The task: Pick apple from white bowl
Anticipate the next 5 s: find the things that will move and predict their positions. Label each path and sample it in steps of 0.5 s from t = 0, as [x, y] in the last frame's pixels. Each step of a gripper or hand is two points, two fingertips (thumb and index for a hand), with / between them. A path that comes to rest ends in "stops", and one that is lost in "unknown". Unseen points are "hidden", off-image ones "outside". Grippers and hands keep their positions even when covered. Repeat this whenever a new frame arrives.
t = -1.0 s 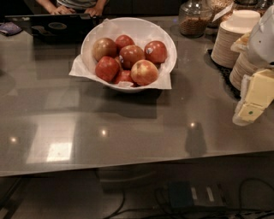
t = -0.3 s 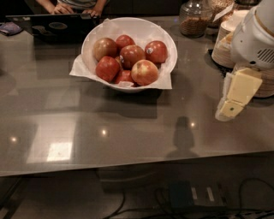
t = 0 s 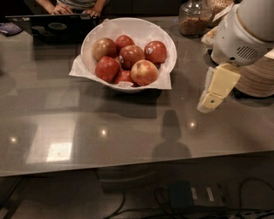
robot gripper: [202, 110]/[203, 41] [189, 103]/[193, 35] [178, 97]/[185, 30] [168, 92]/[178, 27] [155, 81]/[166, 30] [151, 68]/[154, 46] [147, 69]/[150, 50] [146, 78]/[151, 44] [145, 84]/[152, 40] [141, 79]/[146, 49] [140, 81]/[145, 50]
human hand on the left: [71, 11]/[71, 15] [67, 10]/[66, 15] [63, 11]/[60, 16] [58, 13]/[54, 17] [57, 14]/[53, 18] [67, 11]/[65, 15] [68, 10]/[66, 14] [57, 13]/[52, 17] [59, 13]/[54, 17] [66, 14]/[61, 18] [66, 14]/[61, 18]
human hand on the right: [83, 13]/[89, 17] [83, 13]/[89, 17] [81, 13]/[88, 16] [80, 13]/[86, 15] [75, 13]/[82, 17] [82, 13]/[88, 16] [85, 13]/[91, 17] [84, 13]/[90, 17] [81, 14]/[87, 18] stops

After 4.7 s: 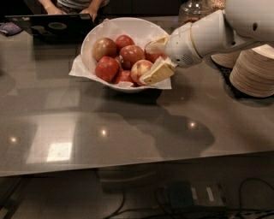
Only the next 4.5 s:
yellow-red apple: [144, 73] [144, 72] [145, 71] [146, 71] [147, 70] [149, 67] [149, 63] [147, 57] [147, 42] [148, 31]
robot gripper: [141, 80]/[146, 49] [139, 81]/[144, 51] [138, 81]/[144, 52] [139, 81]/[145, 52] [140, 80]/[145, 52] [140, 78]/[146, 53] [139, 75]/[146, 51] [137, 69]/[144, 45] [138, 56]/[144, 30] [140, 46]/[145, 18]
human hand on the left: [66, 14]/[62, 18] [66, 13]/[61, 18] [66, 13]/[61, 18] [68, 14]/[62, 17] [64, 13]/[59, 17] [60, 13]/[55, 17] [60, 13]/[55, 18] [60, 13]/[55, 18] [61, 13]/[56, 18] [63, 13]/[58, 18]

